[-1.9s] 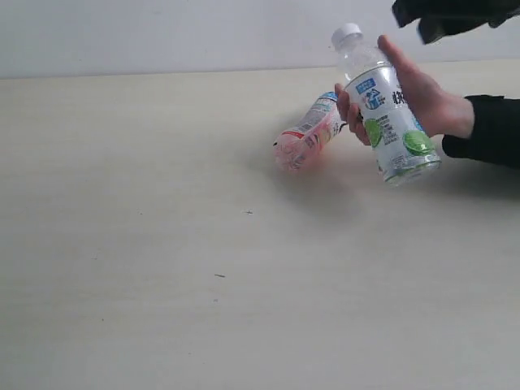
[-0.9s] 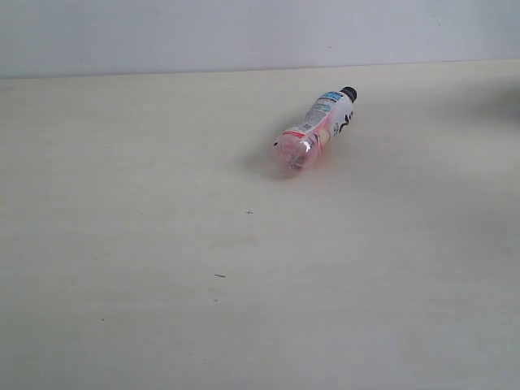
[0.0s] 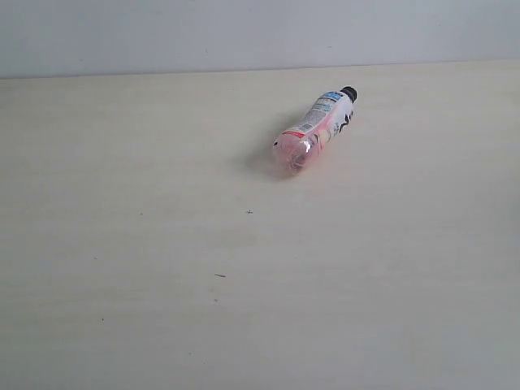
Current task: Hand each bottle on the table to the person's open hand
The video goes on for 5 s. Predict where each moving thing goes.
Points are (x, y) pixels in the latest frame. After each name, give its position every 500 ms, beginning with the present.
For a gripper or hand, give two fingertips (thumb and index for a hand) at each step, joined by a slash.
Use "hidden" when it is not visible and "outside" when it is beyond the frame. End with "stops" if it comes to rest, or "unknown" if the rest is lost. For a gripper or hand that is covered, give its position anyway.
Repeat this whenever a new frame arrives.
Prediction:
person's hand: outside outside outside (378, 29)/(324, 52) (366, 52)/(313, 75) (354, 75)/(301, 99) (351, 81)/(301, 102) (350, 83)/(303, 101) stops

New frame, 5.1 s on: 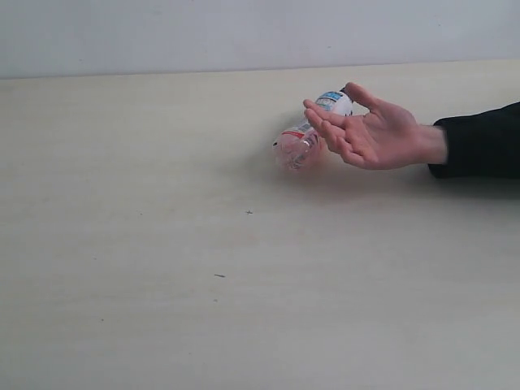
person's hand: (349, 85)/(305, 102) (349, 85)/(306, 101) (350, 84)/(306, 100) (350, 83)/(306, 100) (350, 84)/(307, 102) (350, 88)/(308, 108) (355, 87)/(307, 116) (356, 87)/(306, 124) (357, 89)/(306, 131) (355, 93)/(305, 143) (353, 97)/(304, 156)
robot's left gripper: outside outside outside outside (231, 47)/(259, 70) (253, 57)/(282, 75) (277, 57)/(306, 74) (280, 84)/(315, 104) (278, 89)/(316, 108) (275, 109)/(311, 127) (288, 106)/(290, 107)

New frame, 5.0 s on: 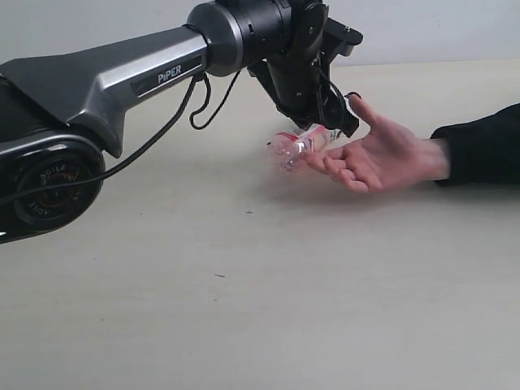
pink bottle with black cap: (314, 133) (314, 133) (314, 133) (305, 71) (347, 95) (382, 130) (374, 130) (363, 141) (364, 149) (367, 152) (368, 154)
person's hand: (353, 97)/(304, 156) (352, 100)/(304, 155) (352, 103)/(303, 155) (352, 101)/(305, 143) (354, 97)/(305, 133) (356, 98)/(305, 134) (357, 100)/(305, 136) (357, 101)/(305, 138) (359, 103)/(307, 138) (363, 105)/(308, 139) (366, 106)/(316, 141)
robot's left gripper: (288, 106)/(290, 107) (273, 96)/(315, 118) (275, 116)/(304, 134) (265, 54)/(305, 60) (309, 77)/(357, 79) (351, 118)/(402, 106) (348, 151)/(394, 133) (335, 155)/(376, 135) (336, 151)/(376, 130) (336, 154)/(404, 126) (328, 145)/(397, 117)

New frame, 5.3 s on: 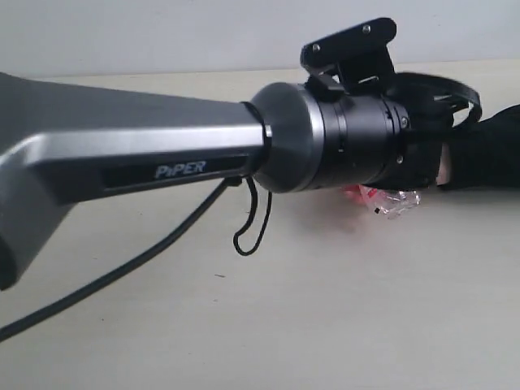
pink bottle with black cap: (370, 156) (384, 38) hidden hidden hidden hidden hidden hidden hidden hidden hidden
person's hand: (367, 106)/(325, 142) (374, 4)/(341, 49) outside outside outside outside outside outside outside outside outside
robot's left gripper: (317, 107)/(390, 78) (297, 7)/(299, 7) outside outside outside outside outside outside outside outside outside

